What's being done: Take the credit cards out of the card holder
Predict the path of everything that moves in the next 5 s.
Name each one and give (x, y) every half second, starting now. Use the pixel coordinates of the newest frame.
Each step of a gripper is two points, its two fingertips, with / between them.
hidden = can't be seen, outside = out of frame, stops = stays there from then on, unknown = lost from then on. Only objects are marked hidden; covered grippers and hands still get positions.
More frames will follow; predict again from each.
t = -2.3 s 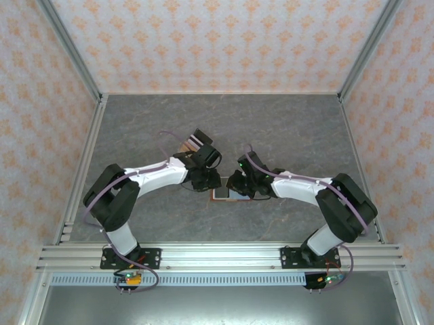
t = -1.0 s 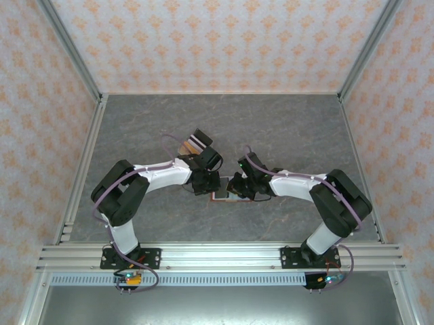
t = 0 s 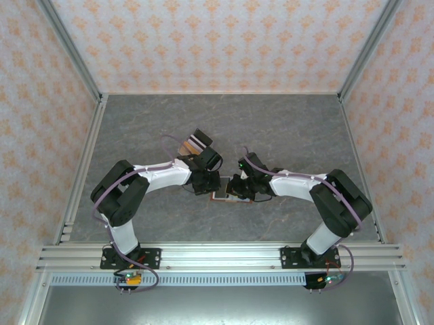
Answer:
black credit card: (222, 188) (222, 188) (222, 188) (229, 186) (229, 186) (229, 185) (236, 181) (233, 159) (214, 138) (203, 128) (202, 132)
robot's left gripper: (215, 190)/(215, 190) (215, 190)/(215, 190) (214, 189)/(215, 189) (211, 188)/(214, 188) (221, 186)/(222, 186) (222, 188)/(222, 188) (217, 188)/(222, 186) (172, 167)/(190, 159) (145, 175)/(170, 167) stops
robot's right gripper: (227, 192)/(230, 193) (228, 191)/(231, 192) (228, 191)/(229, 192) (236, 190)/(236, 190) (235, 189)/(237, 189) (234, 185)/(236, 187) (241, 181)/(241, 181) (239, 161)/(239, 161) (219, 135)/(219, 135) (208, 130)/(208, 130) (206, 134)/(208, 132)

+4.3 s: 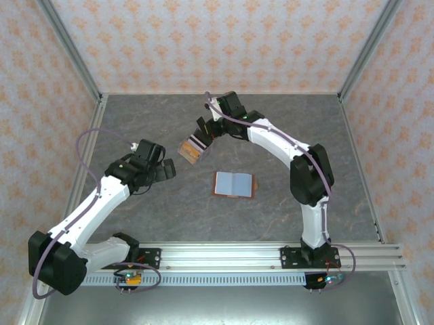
black credit card: (203, 126) (202, 130) (202, 134) stops
robot's left gripper: (142, 175)/(168, 169) (143, 175)/(169, 169) (146, 177)/(171, 171) (155, 179)/(177, 174) (192, 179)/(204, 177) (211, 184)/(219, 183) (216, 187)/(222, 185) (217, 189)/(222, 188) (222, 188)/(226, 188) (206, 174)/(221, 171) (130, 155)/(154, 143)
robot's right gripper: (208, 128)/(208, 128) (208, 133)/(208, 133) (203, 135)/(209, 131) (228, 148)/(240, 148) (241, 179)/(253, 182) (242, 186)/(252, 189) (243, 186)/(252, 189) (243, 186)/(248, 188) (242, 186)/(246, 187) (249, 170)/(263, 174) (299, 138)/(325, 151)

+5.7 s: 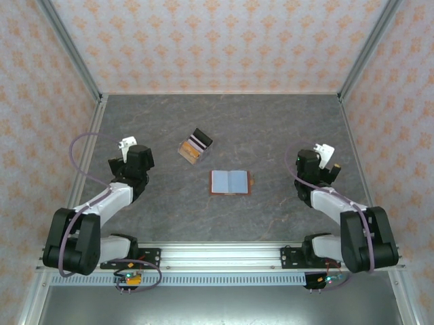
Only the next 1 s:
robot's left gripper: (117, 159)/(141, 152) (122, 156)/(145, 150) (126, 155)/(150, 150)
robot's right gripper: (311, 154)/(334, 165) (300, 151)/(323, 159) (298, 147)/(320, 154)

